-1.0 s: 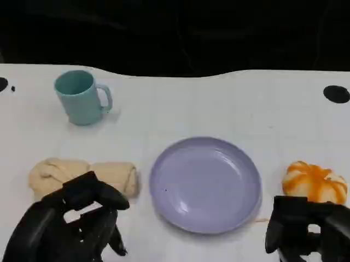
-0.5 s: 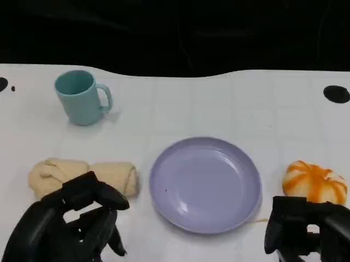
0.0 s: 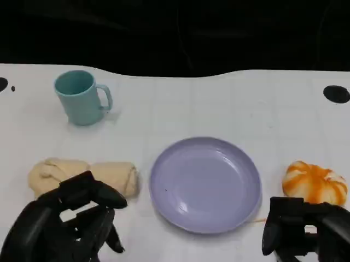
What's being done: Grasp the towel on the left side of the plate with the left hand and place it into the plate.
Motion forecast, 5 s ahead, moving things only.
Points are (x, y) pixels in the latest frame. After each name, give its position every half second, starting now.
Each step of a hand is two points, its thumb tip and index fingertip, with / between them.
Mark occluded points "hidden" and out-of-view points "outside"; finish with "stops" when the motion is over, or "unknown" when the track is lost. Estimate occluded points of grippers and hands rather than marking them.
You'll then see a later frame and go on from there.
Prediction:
rolled beige towel: (83, 179) (83, 179) (83, 179) (83, 179) (82, 176) (98, 161) (137, 145) (183, 162) (200, 172) stops
left black robot hand: (112, 210)/(125, 204) (115, 195)/(120, 157) (85, 195)/(101, 129) (90, 187)/(102, 142) (89, 191)/(101, 159) (103, 180)/(115, 144) (140, 165)/(154, 126) (184, 181)/(202, 143) (197, 184)/(216, 133) (174, 180)/(193, 134) (141, 177)/(161, 153)
right black robot hand: (278, 253)/(266, 253) (277, 252)/(264, 253) (276, 253)/(263, 253) (275, 254)/(262, 255) (275, 257)/(262, 258) (274, 257)/(261, 258) (272, 259)/(258, 259) (273, 261)/(259, 260) (274, 261)/(260, 261) (275, 260)/(261, 260) (275, 259)/(262, 259)

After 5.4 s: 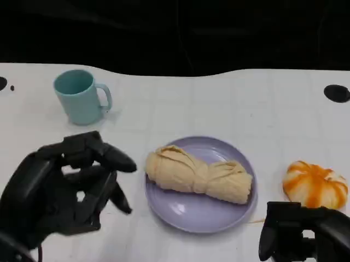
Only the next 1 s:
left black robot hand: (114, 174)/(135, 169) (112, 205)/(127, 202) (113, 206)/(129, 202)

